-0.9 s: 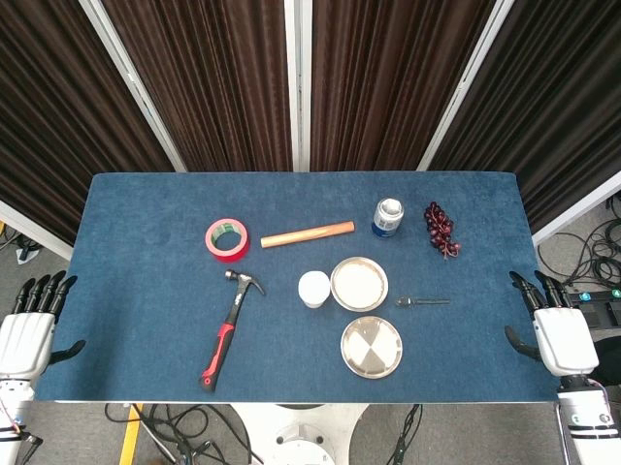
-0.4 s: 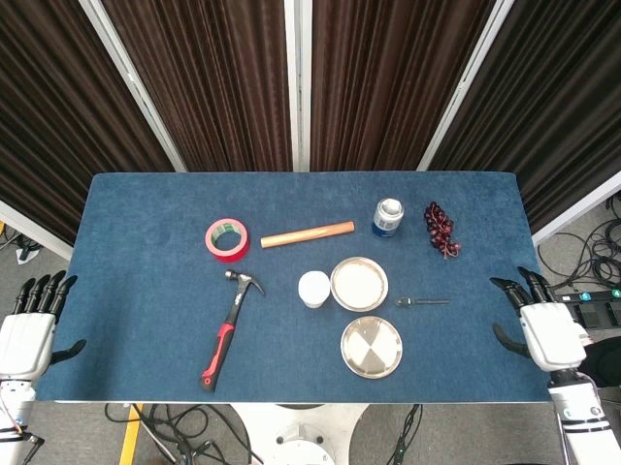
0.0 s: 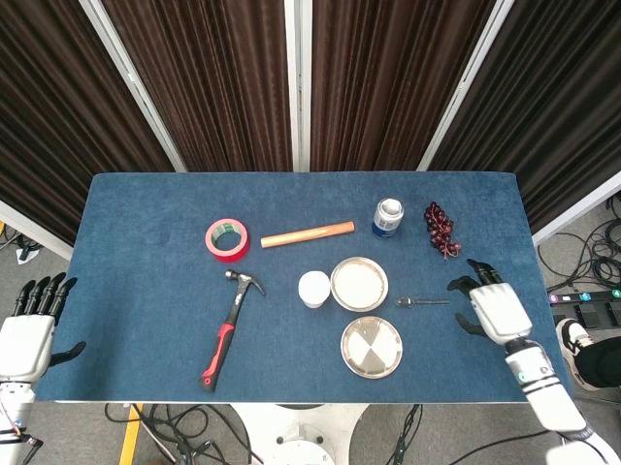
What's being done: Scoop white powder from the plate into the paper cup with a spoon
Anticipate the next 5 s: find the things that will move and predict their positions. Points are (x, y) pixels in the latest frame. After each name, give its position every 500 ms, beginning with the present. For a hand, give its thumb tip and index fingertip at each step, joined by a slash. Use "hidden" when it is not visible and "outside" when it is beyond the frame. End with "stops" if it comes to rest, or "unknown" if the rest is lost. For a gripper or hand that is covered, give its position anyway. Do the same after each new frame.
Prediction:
metal spoon: (420, 301) (420, 301) (420, 301) (420, 301) (419, 300) (426, 289) (398, 279) (375, 271) (363, 272) (371, 273) (374, 269)
right robot hand: (456, 314)/(447, 288) (436, 308)/(431, 294) (429, 305)/(426, 296) (427, 305)/(424, 298) (427, 304)/(424, 298) (435, 291)/(431, 285) (409, 274)/(403, 270) (384, 266)/(377, 261) (370, 268)/(362, 263) (382, 269)/(375, 264) (384, 265)/(375, 257)

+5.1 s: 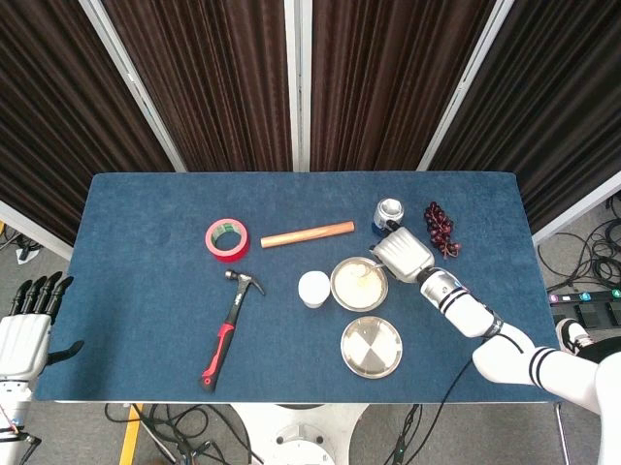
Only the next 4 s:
metal spoon: (374, 267) (341, 266) (324, 272) (321, 272) (324, 271) (332, 276) (357, 295) (368, 335) (369, 348)
right robot hand: (384, 264)/(374, 256) (353, 262)/(341, 250) (334, 263)/(321, 253) (329, 262)/(314, 256) (333, 264)/(318, 258) (342, 268)/(327, 261) (362, 295)/(351, 284) (375, 336)/(364, 322) (391, 338)/(378, 317)

